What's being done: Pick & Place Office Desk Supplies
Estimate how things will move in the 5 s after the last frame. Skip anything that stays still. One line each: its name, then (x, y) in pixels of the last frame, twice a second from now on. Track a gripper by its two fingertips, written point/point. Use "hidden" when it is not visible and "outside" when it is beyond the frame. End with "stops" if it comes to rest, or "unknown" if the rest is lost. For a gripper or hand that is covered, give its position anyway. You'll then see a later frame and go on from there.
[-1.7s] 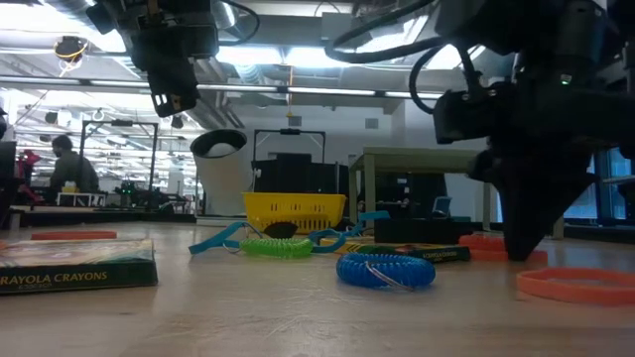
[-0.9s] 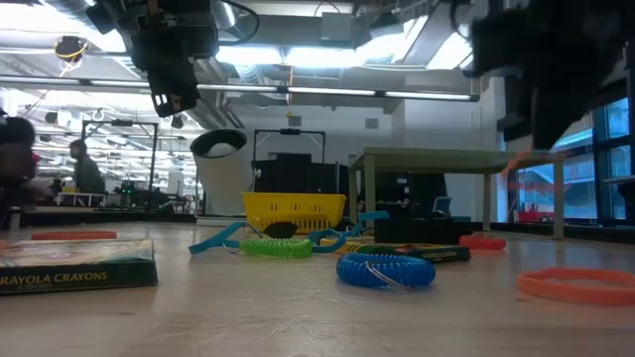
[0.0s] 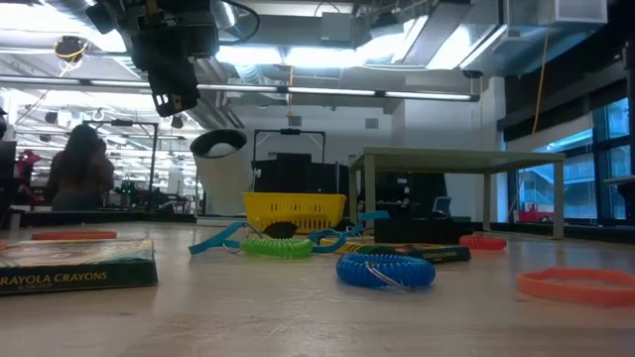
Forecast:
robot's left gripper: (194, 93)/(192, 85) (194, 93)/(192, 85) (194, 93)/(192, 85) (193, 93)/(192, 84) (193, 93)/(192, 84) (194, 93)/(192, 85) (194, 93)/(192, 85) (203, 87)/(202, 79) stops
robot's right gripper: outside outside outside outside outside outside outside (598, 89)/(586, 112) (478, 171)/(474, 174) (487, 219)/(480, 218) (489, 251)/(479, 244)

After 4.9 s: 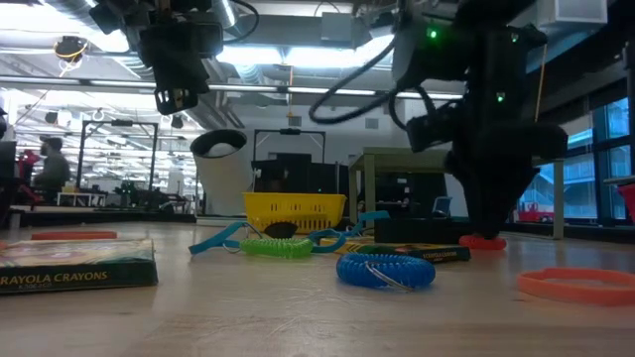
red coil wristband: (482, 242) (482, 238) (481, 234) (449, 116) hidden hidden hidden hidden hidden hidden hidden
robot's left gripper: (204, 87)/(203, 78) (203, 87)/(203, 78) (204, 87)/(203, 78) (243, 42)/(239, 34) outside outside outside outside outside outside outside
robot's right gripper: (486, 241)/(476, 235) (485, 255)/(482, 252) (477, 231)/(477, 231) (435, 81)/(435, 81) outside outside outside outside outside outside outside

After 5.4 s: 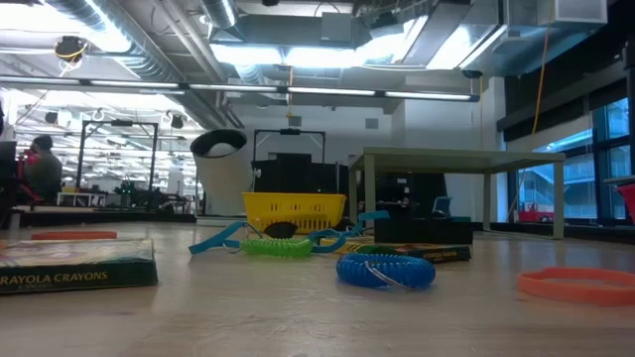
robot's left gripper: outside outside (120, 17)/(120, 15) outside outside outside outside (127, 75)/(130, 59) (135, 79)/(139, 63) (131, 77)/(134, 59) (125, 77)/(129, 59)
robot's right gripper: outside outside outside outside/(340, 20) (357, 29)/(362, 59) (379, 102)/(384, 123) (428, 193)/(425, 200) (440, 187)/(425, 187) (428, 207)/(415, 207) (416, 231)/(410, 229) (414, 231)/(414, 230)

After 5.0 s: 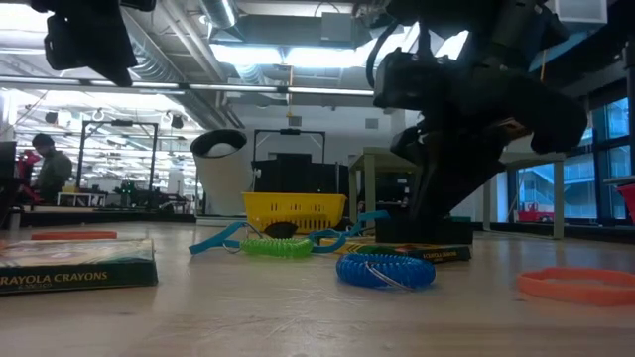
wide black wristband: (408, 231) (415, 180) (487, 108) hidden hidden hidden hidden hidden hidden hidden hidden
robot's left gripper: (125, 77)/(129, 59) (124, 77)/(127, 59) (124, 77)/(127, 59) (165, 60)/(168, 41) (185, 60)/(190, 41) (187, 61)/(191, 42) (186, 62)/(190, 43) (184, 62)/(188, 42) (186, 65)/(191, 47) (194, 76)/(198, 60) (197, 82)/(202, 66)
robot's right gripper: (414, 231)/(414, 230) (407, 163)/(407, 163) (515, 108)/(515, 108) outside outside outside outside outside (571, 54)/(555, 78) (476, 143)/(457, 153) (394, 202)/(378, 199)

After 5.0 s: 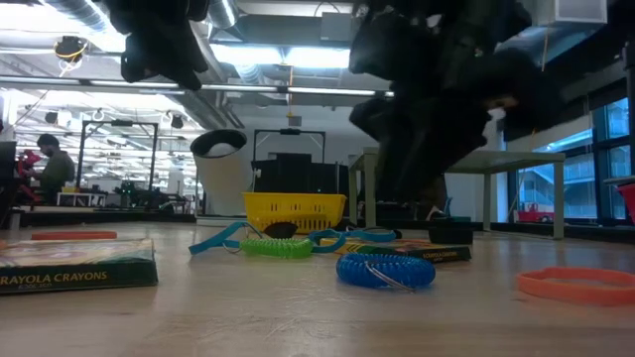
teal silicone wristband: (371, 235) (373, 236) (370, 235) (378, 217) (391, 194) hidden hidden hidden hidden hidden hidden
Crayola crayon box: (399, 251) (399, 251) (388, 249) stops
robot's right gripper: (394, 202)/(378, 199) (400, 243)/(384, 238) (391, 248)/(390, 247) (384, 224)/(384, 224) (390, 145)/(390, 145) (501, 64)/(501, 64) outside outside outside outside outside

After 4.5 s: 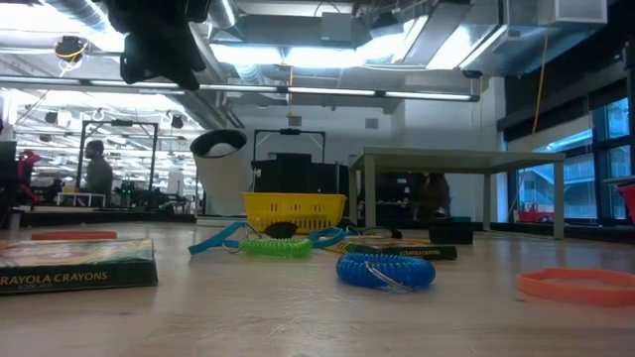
blue coil wristband with key ring: (385, 271) (385, 271) (385, 271) (385, 271) (385, 271) (385, 271) (373, 269) (365, 237) (353, 99) (290, 43) hidden
robot's left gripper: (195, 82)/(200, 65) (195, 82)/(200, 65) (202, 87)/(207, 72) (206, 88)/(208, 75) (206, 89)/(209, 76) (205, 88)/(208, 74) (206, 87)/(210, 73) (207, 87)/(210, 73) (244, 48)/(243, 33) (265, 59)/(259, 44) (289, 16)/outside
robot's right gripper: outside outside (537, 54)/(519, 73) (531, 173)/(493, 182) (451, 234)/(413, 231) (440, 256)/(407, 251) (421, 299)/(397, 293) (430, 278)/(428, 278) (368, 90)/(367, 91) outside outside

